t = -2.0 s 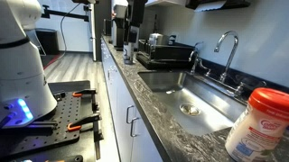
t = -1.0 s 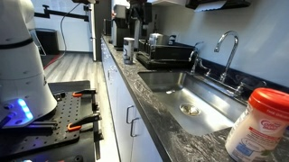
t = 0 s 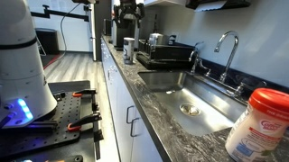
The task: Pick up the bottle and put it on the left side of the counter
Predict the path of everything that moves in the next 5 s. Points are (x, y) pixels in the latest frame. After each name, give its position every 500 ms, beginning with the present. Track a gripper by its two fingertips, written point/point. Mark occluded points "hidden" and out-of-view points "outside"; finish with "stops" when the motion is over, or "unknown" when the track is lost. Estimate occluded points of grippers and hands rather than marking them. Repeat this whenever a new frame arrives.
gripper: (139, 28)/(124, 28) (136, 28)/(121, 28) (137, 28)/(121, 28) (134, 28)/(120, 28) (128, 30)/(115, 30) (128, 32)/(115, 33) (130, 34)/(118, 35) (135, 36)/(123, 37) (135, 37)/(124, 38) (134, 40)/(122, 40) (134, 42)/(122, 41)

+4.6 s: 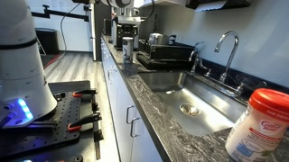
white canister with dark label: (127, 50) (129, 48) (130, 47) (132, 44) (138, 31) (147, 24) (153, 23) (155, 25) (155, 26) (156, 32) (154, 37)
gripper: (133, 40)/(122, 40) (134, 42)/(123, 41) (135, 43)/(125, 43) (138, 36)/(127, 35) (145, 22)/(133, 22) (154, 16)/(142, 16) (160, 12)/(148, 13) (162, 16)/(150, 17) (161, 17)/(150, 18) (163, 23)/(151, 24) (160, 28)/(149, 28)

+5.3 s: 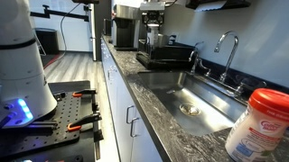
gripper: (159, 30)/(148, 30) (157, 33)/(147, 33) (157, 34)/(147, 34) (158, 34)/(146, 34) (161, 30)/(148, 31) (167, 22)/(153, 24) (175, 22)/(161, 25) (177, 29)/(164, 31) (176, 32)/(163, 34) (176, 33)/(163, 35) (181, 39)/(170, 41)

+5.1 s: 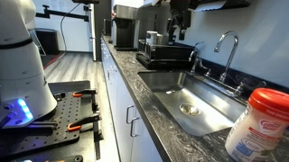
gripper: (181, 40)/(171, 42) (188, 47)/(179, 47) (190, 57)/(185, 56) (190, 62)/(188, 59) (190, 62)/(188, 59) (196, 62)/(196, 59) (206, 74)/(210, 68) (220, 94)/(225, 83) (245, 102)/(244, 88) (252, 105)/(251, 90) (259, 106)/(257, 91)

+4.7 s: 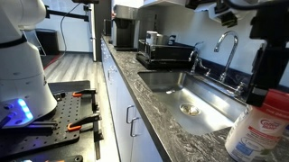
creamer bottle with red lid: (259, 126) (259, 126) (259, 126) (259, 126) (261, 126) (261, 112) (243, 86) (224, 60) (211, 52) (200, 49) (195, 47)
gripper: (255, 105)/(254, 90) (261, 108)/(258, 92) (267, 112)/(263, 95) (272, 116)/(267, 100) (273, 116)/(268, 101) (275, 100)/(268, 88) (266, 64)/(257, 56) (234, 41)/(225, 37) (209, 31)/(200, 30) (205, 32)/(196, 31) (202, 32)/(194, 31)

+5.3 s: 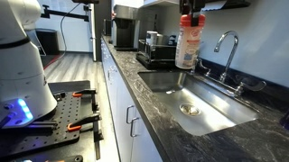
creamer bottle with red lid: (189, 42) (175, 39) (169, 38) (163, 37) (157, 37) (148, 39) (139, 40) (131, 42) (132, 47) (132, 50) (131, 52)
gripper: (195, 27)/(186, 26) (179, 26)/(171, 25) (166, 27)/(159, 25) (163, 27)/(156, 25) (163, 28)/(155, 25) (153, 28)/(146, 25) (141, 29)/(133, 27) (136, 35)/(127, 34) (137, 39)/(128, 38) (137, 43)/(129, 41) (137, 46)/(129, 44)

